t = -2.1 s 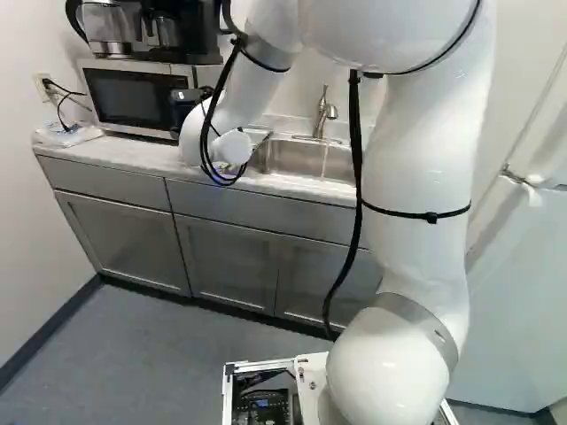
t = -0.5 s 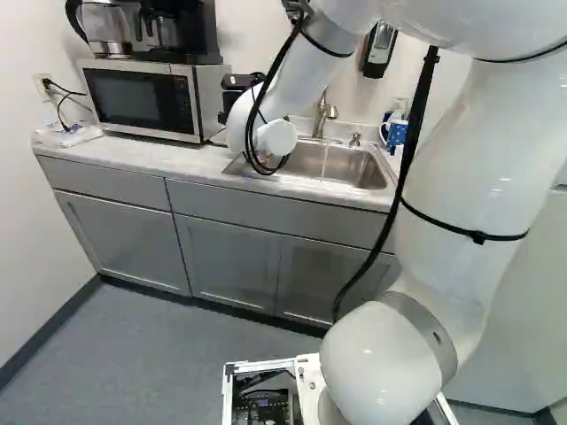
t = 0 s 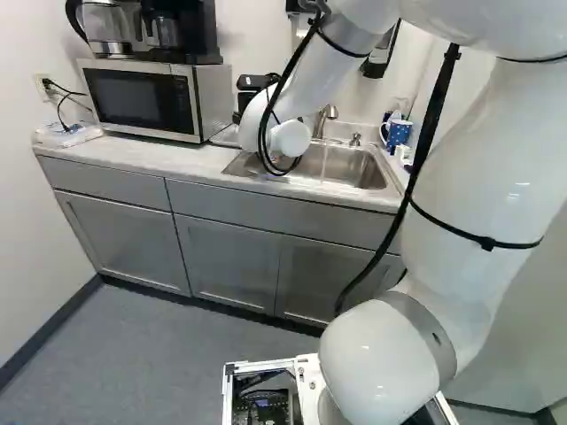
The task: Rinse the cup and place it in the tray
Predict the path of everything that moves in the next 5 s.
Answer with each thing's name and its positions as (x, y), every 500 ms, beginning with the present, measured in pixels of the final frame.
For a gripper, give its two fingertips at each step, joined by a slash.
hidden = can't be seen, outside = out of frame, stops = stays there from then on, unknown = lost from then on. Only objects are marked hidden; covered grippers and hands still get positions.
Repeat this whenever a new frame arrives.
robot gripper: (242, 118)/(262, 120) (254, 119)/(275, 121) (267, 121)/(287, 124) (280, 125)/(300, 128) (291, 137)/(311, 139) (301, 141)/(321, 144) (306, 145)/(326, 148) (312, 147)/(332, 149) stops

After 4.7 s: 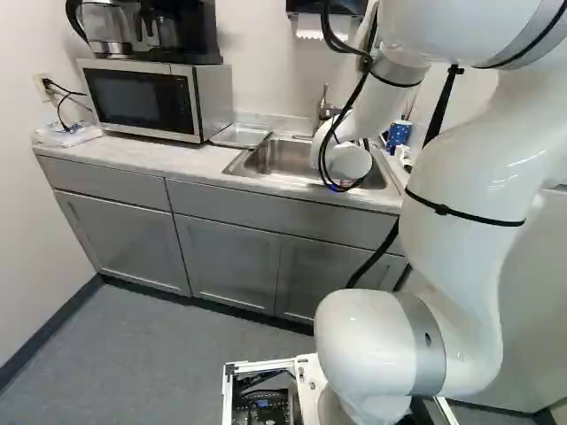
robot gripper: (315, 147)/(336, 150) (315, 147)/(336, 150) (315, 147)/(336, 150) (315, 147)/(336, 150) (315, 147)/(336, 150) (315, 147)/(336, 150) (315, 147)/(336, 150) (315, 147)/(336, 150) (315, 147)/(336, 150) (313, 146)/(334, 149) (303, 144)/(324, 146)

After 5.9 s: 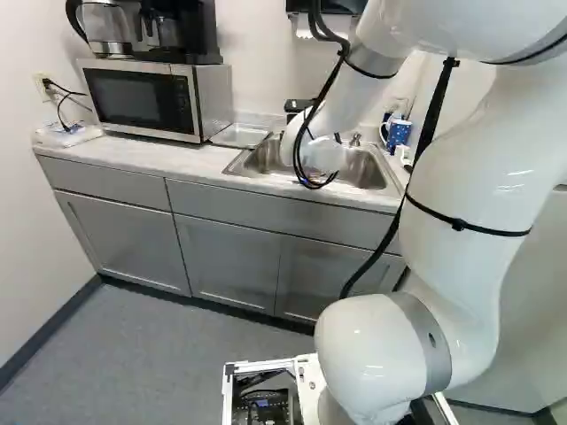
robot gripper: (285, 139)/(306, 142) (280, 131)/(300, 133) (275, 122)/(295, 125) (272, 116)/(292, 119) (271, 114)/(291, 117) (272, 112)/(291, 120) (274, 108)/(289, 122) (276, 106)/(287, 123) (278, 105)/(285, 124) (280, 104)/(283, 124) (282, 104)/(280, 124)

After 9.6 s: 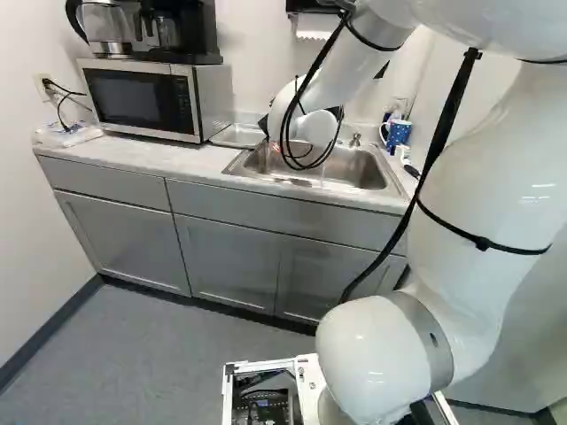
robot gripper: (276, 106)/(287, 123) (274, 108)/(289, 122) (272, 111)/(291, 120) (270, 112)/(289, 119) (268, 114)/(288, 117) (261, 112)/(280, 115) (250, 110)/(269, 112) (243, 112)/(261, 115) (240, 118)/(257, 120) (240, 122)/(257, 124) (240, 122)/(257, 124)

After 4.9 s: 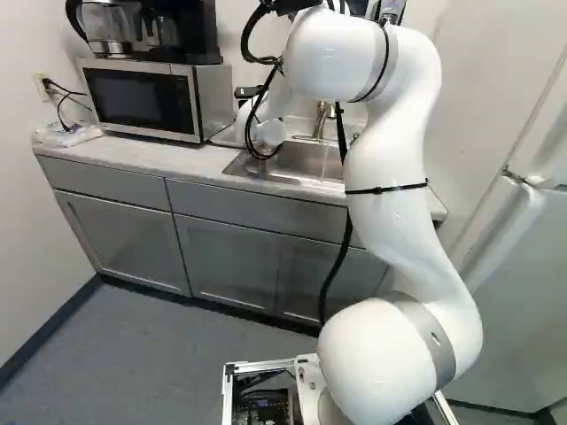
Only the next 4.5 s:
robot gripper: (240, 122)/(257, 124) (238, 122)/(259, 125) (236, 122)/(261, 125) (233, 121)/(264, 124) (233, 116)/(265, 119) (233, 108)/(264, 111) (232, 99)/(264, 103) (235, 91)/(267, 95) (243, 85)/(275, 89) (250, 79)/(283, 83)

